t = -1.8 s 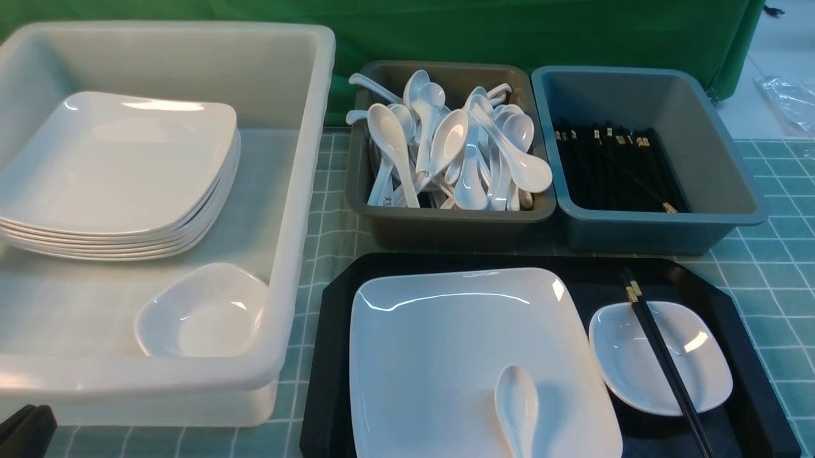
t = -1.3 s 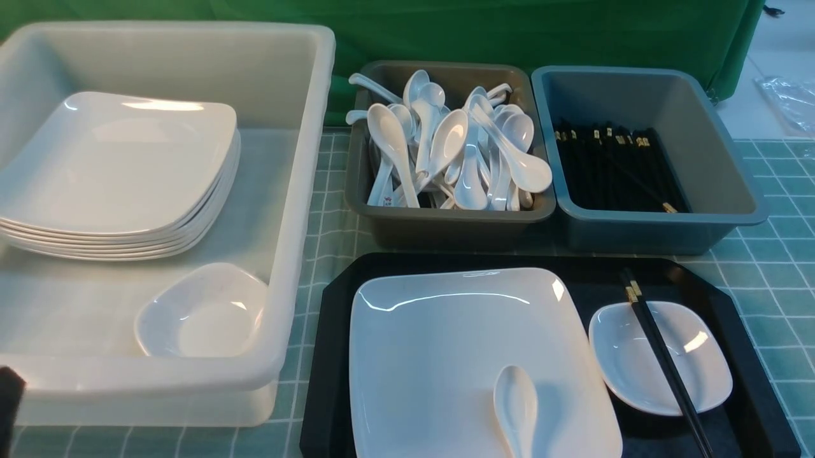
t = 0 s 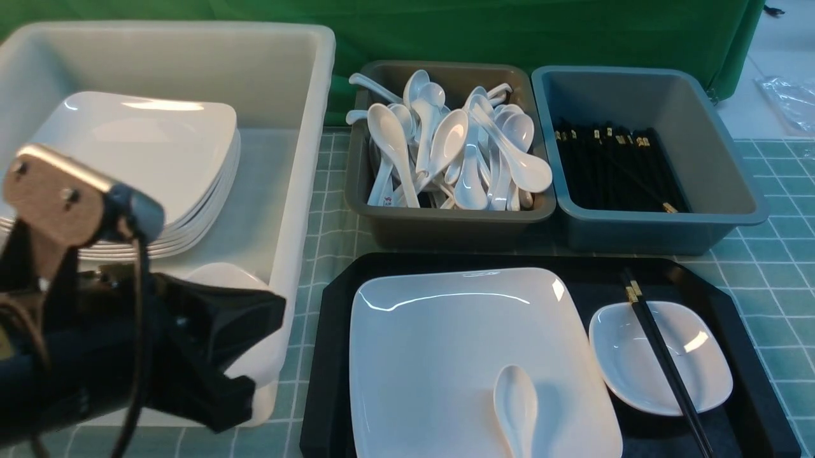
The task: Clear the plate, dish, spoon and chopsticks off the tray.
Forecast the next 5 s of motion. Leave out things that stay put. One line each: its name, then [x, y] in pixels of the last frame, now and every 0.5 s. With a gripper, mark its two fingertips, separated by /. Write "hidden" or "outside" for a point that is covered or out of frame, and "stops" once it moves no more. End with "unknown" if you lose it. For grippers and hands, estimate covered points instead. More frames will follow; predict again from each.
black chopsticks with gold bands: [670, 368] [670, 368] [670, 368] [670, 368] [676, 370] [674, 308] [666, 119] [599, 155] [599, 163] stops
robot's left gripper: [267, 311]/[269, 312] [255, 289]/[256, 290] [248, 286]/[249, 287] [257, 305]/[259, 306] [258, 307]/[259, 308] [258, 307]/[259, 309] [250, 276]/[252, 277] [253, 277]/[254, 279] [255, 299]/[257, 301] [236, 297]/[238, 299] [239, 306]/[240, 307]
robot's right gripper: outside outside outside [686, 377]/[708, 371] [638, 371]/[675, 360] [656, 368]/[666, 363] [637, 76]/[647, 77] [629, 84]/[667, 87] [670, 172]/[686, 162] [653, 445]/[676, 394] [647, 422]/[656, 393]

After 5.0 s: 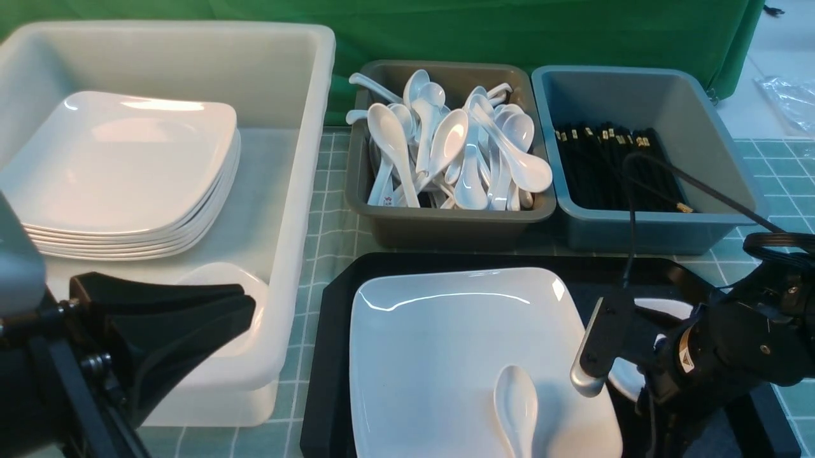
small white dish: [663, 355] [440, 287] [216, 219] [211, 253] [205, 286] [201, 307] stops
robot's left gripper: [239, 306]/[240, 307] [236, 320]/[238, 321] outside outside outside outside [11, 446]/[12, 448] [341, 381]/[342, 382] [509, 450]/[519, 457] [492, 435]/outside [500, 434]/[519, 447]
robot's right gripper: [647, 422]/[656, 393] [645, 323]/[648, 317] [245, 258]/[245, 249] [176, 300]/[175, 294] [185, 325]/[184, 313] [194, 339]/[194, 304] [359, 132]/[370, 116] [756, 383]/[759, 381] outside outside outside

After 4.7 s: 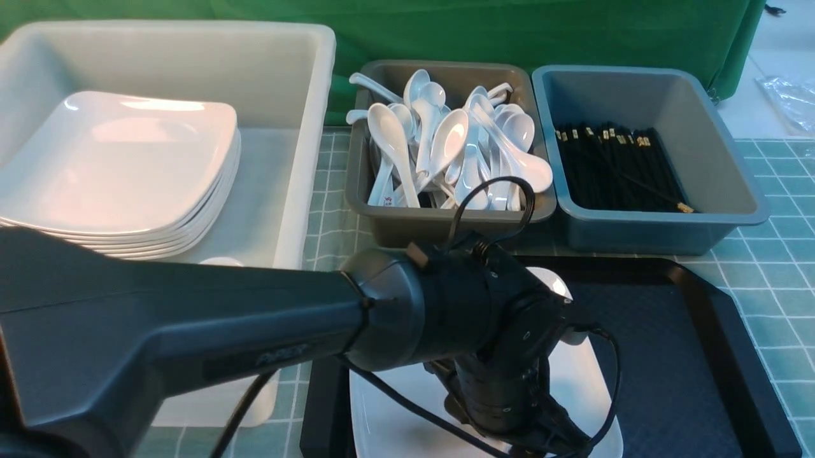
white soup spoon: hidden [507, 135] [456, 123] [421, 120] [417, 130] [413, 139] stops
large white square plate: [479, 375] [479, 375] [479, 375] [479, 375] [479, 375] [479, 375] [483, 366] [486, 361] [482, 370] [464, 320] [299, 247]
robot's left gripper: [495, 430]/[532, 455] [508, 333]/[527, 346] [431, 83]/[448, 88] [403, 73]/[447, 84] [426, 381]/[426, 384] [367, 444]/outside [392, 438]/outside [412, 446]/outside [423, 448]/[422, 452] [413, 392]/[412, 398] [222, 201]/[223, 206]
robot's right gripper: outside outside outside outside outside outside outside outside outside outside [768, 240]/[771, 238]

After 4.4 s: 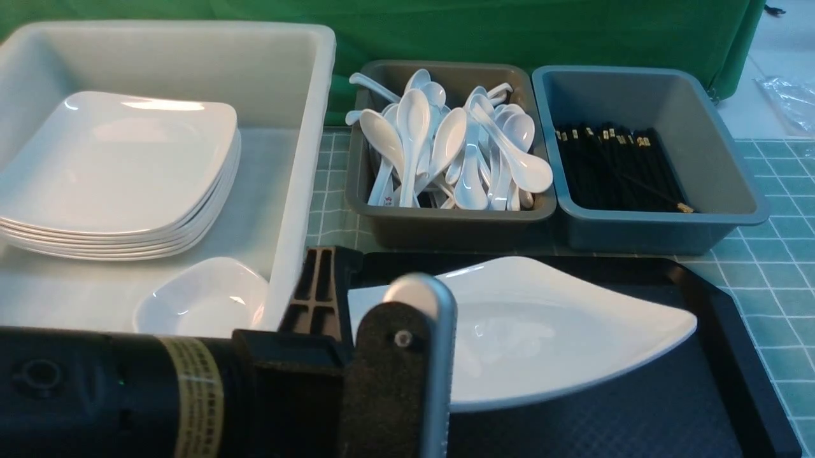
large white square plate: [497, 335] [332, 261] [168, 188] [106, 160] [111, 164] stops
robot's left gripper: [419, 396]/[418, 402] [285, 248]/[286, 254] [114, 145]/[116, 149] [132, 189]/[133, 191] [135, 184]/[158, 223] [121, 129]/[143, 138] [59, 258]/[61, 259] [59, 268]/[61, 269] stops
robot's right gripper: outside [809, 258]/[812, 256] [696, 234]/[698, 232] [698, 242]/[701, 240] [687, 265]/[690, 263] [687, 269]/[691, 265] [680, 277]/[689, 270] [681, 272]/[695, 262] outside outside outside

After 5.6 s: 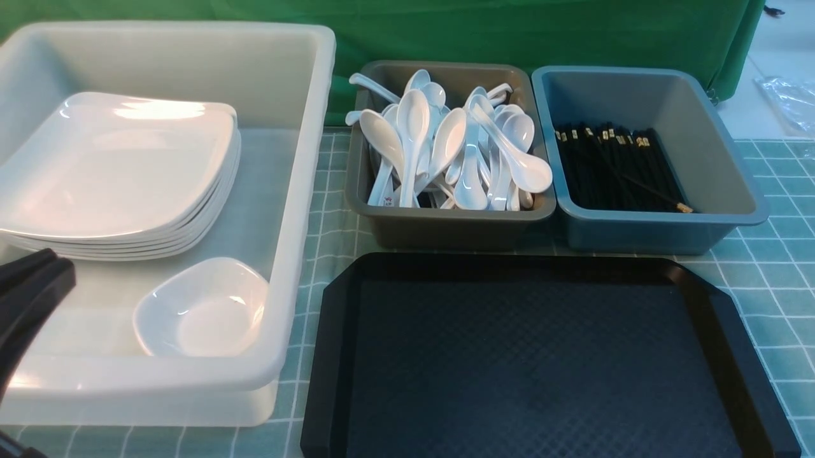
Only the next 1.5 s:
robot's left gripper: [51, 268]/[53, 270] [1, 403]/[3, 403] [16, 421]/[18, 421] [16, 420]/[18, 420]

